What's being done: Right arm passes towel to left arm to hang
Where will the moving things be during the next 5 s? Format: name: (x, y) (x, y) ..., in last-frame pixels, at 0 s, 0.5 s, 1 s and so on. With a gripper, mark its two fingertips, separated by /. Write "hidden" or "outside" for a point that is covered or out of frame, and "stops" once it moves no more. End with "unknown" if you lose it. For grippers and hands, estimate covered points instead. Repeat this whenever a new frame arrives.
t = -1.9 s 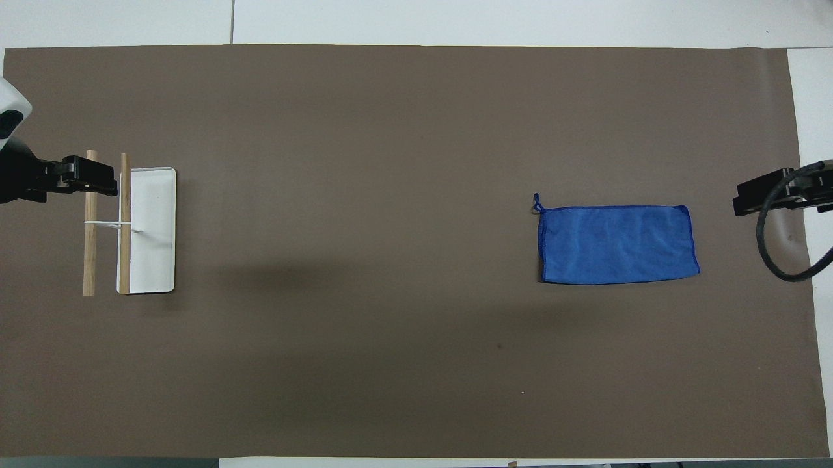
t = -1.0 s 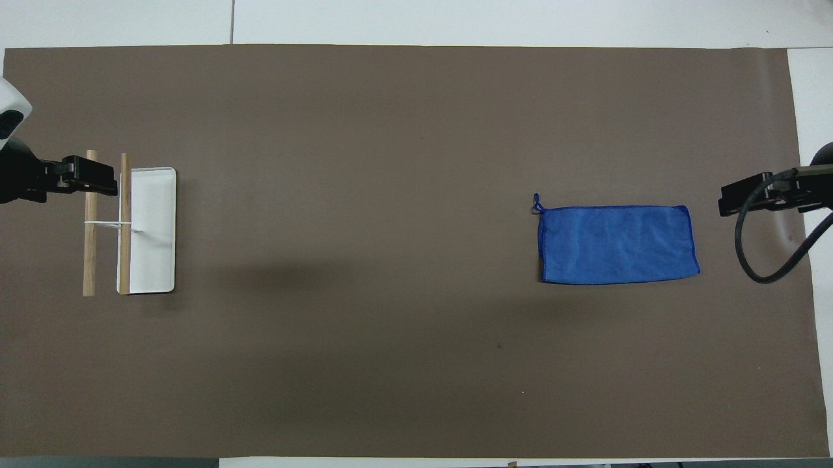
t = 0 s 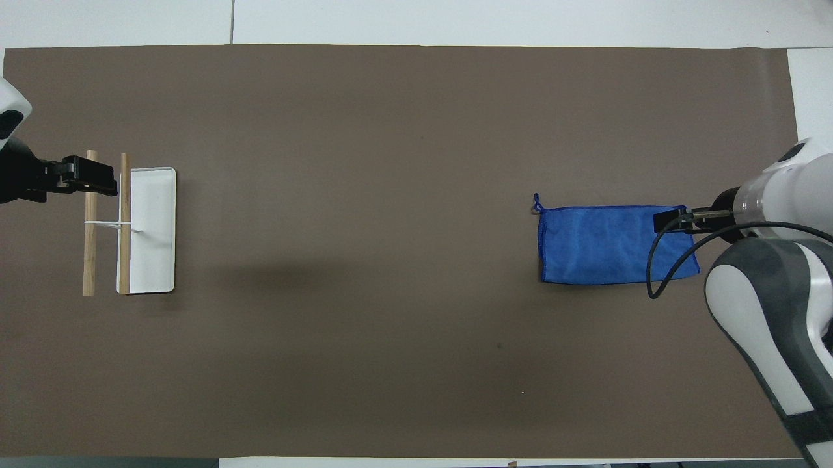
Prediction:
blue towel: (617, 244) (617, 244) (617, 244) (614, 243) (607, 239) (585, 202) (501, 169) (407, 149) (333, 141) (298, 159) (290, 165)
robot's left gripper: (109, 187)/(43, 194) (109, 187)/(43, 194) (109, 187)/(43, 194) (109, 187)/(43, 194) (109, 187)/(43, 194) (109, 187)/(43, 194) (109, 187)/(43, 194) (111, 188)/(44, 194) (173, 175)/(114, 195) (245, 131)/(213, 183) (286, 132)/(262, 185)
robot's right gripper: (714, 224)/(657, 225) (677, 230)/(628, 233) (663, 240)/(618, 241) (646, 240)/(626, 241) (637, 240)/(634, 240) (603, 200)/(599, 199) (517, 149)/(514, 147) (416, 123)/(414, 119) (342, 128)/(340, 124) (317, 145)/(315, 141) (307, 154)/(305, 150)

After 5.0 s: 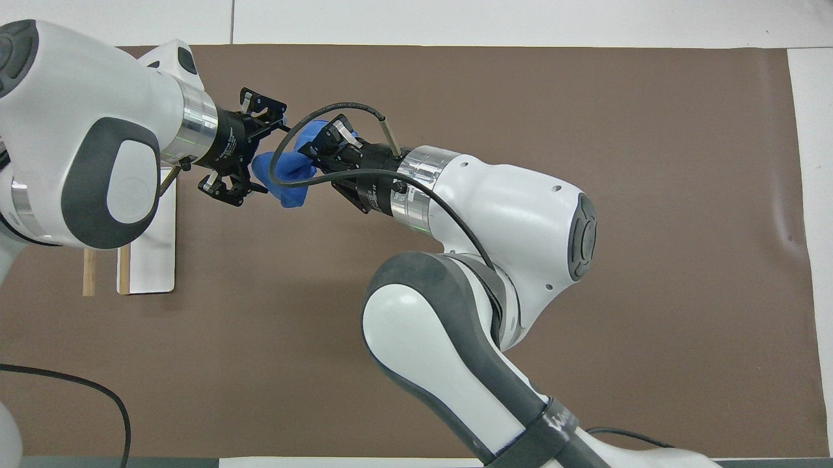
blue towel: (290, 165) (293, 165) (289, 166) (250, 188) (178, 180) (119, 215) (102, 221) (129, 236) (110, 216) (102, 210) (98, 207)
robot's left gripper: (286, 131)/(262, 185) (276, 164)/(266, 185) (256, 168)/(256, 169) (219, 163)/(218, 164) (116, 160)/(115, 162) (60, 198)/(60, 199) (24, 209)/(23, 210) (69, 222)/(68, 223) (34, 204)/(33, 205) (7, 193)/(6, 194) outside
robot's right gripper: (307, 154)/(305, 150) (312, 151)/(310, 147) (315, 149)/(313, 145) (383, 143)/(358, 107) (500, 146)/(461, 123) (619, 152)/(566, 147) (742, 172)/(673, 164) outside/(759, 190) (797, 191)/(724, 188) stops

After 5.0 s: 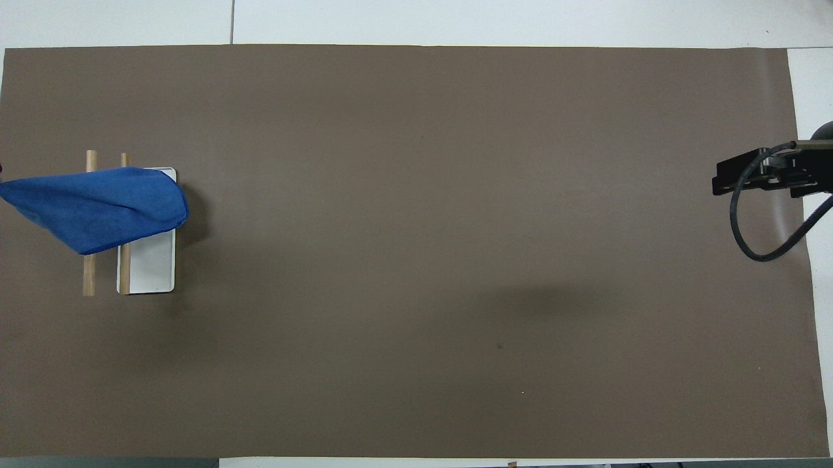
blue towel: (98, 207) (110, 208) (124, 212) stops
robot's left gripper: outside (8, 185)/(2, 202) (29, 136)/(4, 186) (76, 123)/(25, 158) (161, 141)/(105, 161) (169, 166)/(108, 181) (108, 180)/(42, 194) (96, 184)/(29, 198) (96, 185)/(29, 198) (91, 190)/(23, 197) (84, 195)/(14, 202)

